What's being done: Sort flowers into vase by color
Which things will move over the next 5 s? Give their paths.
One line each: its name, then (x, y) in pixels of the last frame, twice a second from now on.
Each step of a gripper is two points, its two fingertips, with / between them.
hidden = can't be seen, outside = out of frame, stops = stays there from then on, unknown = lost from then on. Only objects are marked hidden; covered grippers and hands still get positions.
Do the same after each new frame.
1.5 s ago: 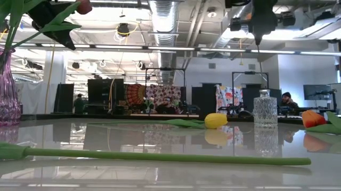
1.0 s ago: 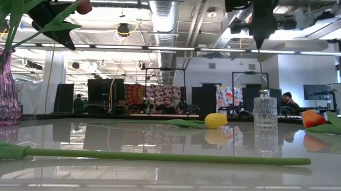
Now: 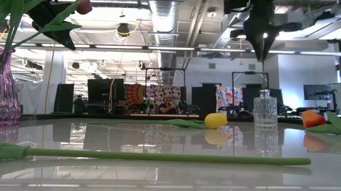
orange tulip: (337, 124) (337, 124) (337, 124) (337, 124) (337, 124) (324, 117) (290, 100) (259, 69) (242, 34) (245, 33) (248, 46)
robot's left gripper: (72, 48)/(75, 50) (72, 49)/(75, 50) (75, 48)/(78, 50) (78, 49)/(79, 50) (78, 49)/(79, 50) (77, 50)/(79, 51) (77, 50)/(79, 51) (76, 54)/(78, 55) (74, 48)/(76, 49) stops
robot's right gripper: (265, 60)/(260, 60) (261, 53)/(253, 58) (238, 28)/(239, 39) (324, 80)/(331, 84) outside outside outside (241, 64)/(241, 64) (234, 22)/(234, 22) (242, 34)/(242, 34) (245, 43)/(245, 43)

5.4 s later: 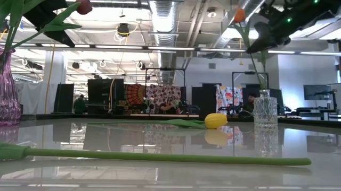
orange tulip: (250, 54) (255, 65) stops
yellow tulip: (170, 123) (170, 123) (170, 123) (170, 123) (170, 123) (170, 123) (171, 123) (190, 117) (256, 86) (274, 63) (279, 50)
robot's right gripper: (246, 52)/(248, 52) (252, 64)/(256, 63) (253, 56)/(258, 61) (262, 52)/(262, 62) (234, 66)/(232, 78) (164, 89)/(168, 94) (155, 128)/(160, 127) (169, 130)/(170, 130) (259, 88)/(258, 88) (284, 62)/(283, 62) (278, 47)/(277, 47)

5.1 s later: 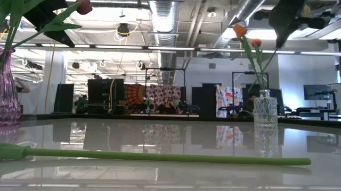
yellow tulip: (279, 48) (284, 49) (284, 51) (285, 53) (283, 55) (278, 60) (276, 63) (277, 66) stops
robot's right gripper: (279, 46)/(278, 46) (287, 45)/(286, 45) (287, 46)/(286, 46) (287, 44)/(285, 44) (286, 54)/(285, 54) (274, 59)/(273, 58) (275, 64)/(269, 63) (271, 60)/(261, 58) (240, 19)/(237, 29) (221, 5)/(215, 22) (97, 57)/(104, 77)

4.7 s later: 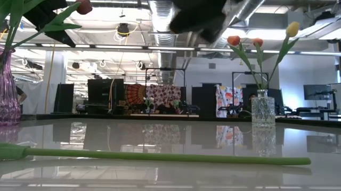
yellow tulip: (85, 154) (83, 154) (86, 154) (109, 134) (153, 68) (205, 86) (228, 129) (229, 128) (228, 129) (229, 131) (230, 132)
robot's left gripper: (73, 46)/(75, 47) (73, 46)/(75, 47) (72, 52)/(74, 54) (67, 43)/(69, 44) stops
robot's right gripper: (183, 6)/(179, 30) (95, 127)/(104, 132) (114, 165)/(119, 156) (164, 172)/(164, 172) (201, 59)/(201, 59) (234, 106)/(234, 106) (254, 108)/(254, 112) (239, 132)/(237, 132) (236, 129)/(234, 128) (236, 148)/(235, 146) (225, 115)/(227, 116)

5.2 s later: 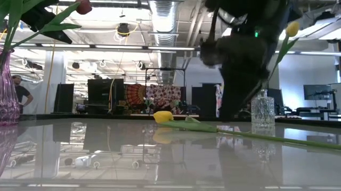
yellow tulip: (230, 132) (232, 133) hidden hidden (266, 15) (252, 32) (251, 39) (251, 43) (249, 50) (246, 58) (247, 70)
robot's right gripper: (222, 119)/(224, 120) (230, 153)/(232, 152) (222, 98)/(222, 98) outside (247, 18)/(247, 18) (250, 34)/(250, 34) (249, 41)/(249, 41) (247, 45)/(247, 45) (244, 47)/(244, 47) (246, 54)/(248, 53) (250, 56)/(255, 53)

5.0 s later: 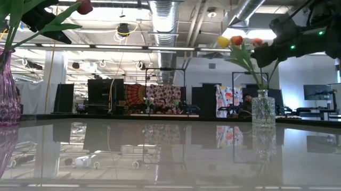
robot's left gripper: (69, 43)/(71, 44) (69, 43)/(71, 44) (73, 35)/(76, 35) (83, 35)/(86, 32) (92, 63)/(95, 61) (93, 75)/(95, 74) (93, 75)/(96, 74) (92, 77)/(95, 76) (86, 88)/(90, 87) stops
robot's right gripper: (250, 56)/(255, 53) (238, 23)/(243, 22) (243, 4)/(238, 15) (209, 51)/(206, 56) (209, 59)/(208, 59) (218, 77)/(218, 77) (246, 80)/(246, 80) (261, 77)/(261, 77) (263, 71)/(262, 72) stops

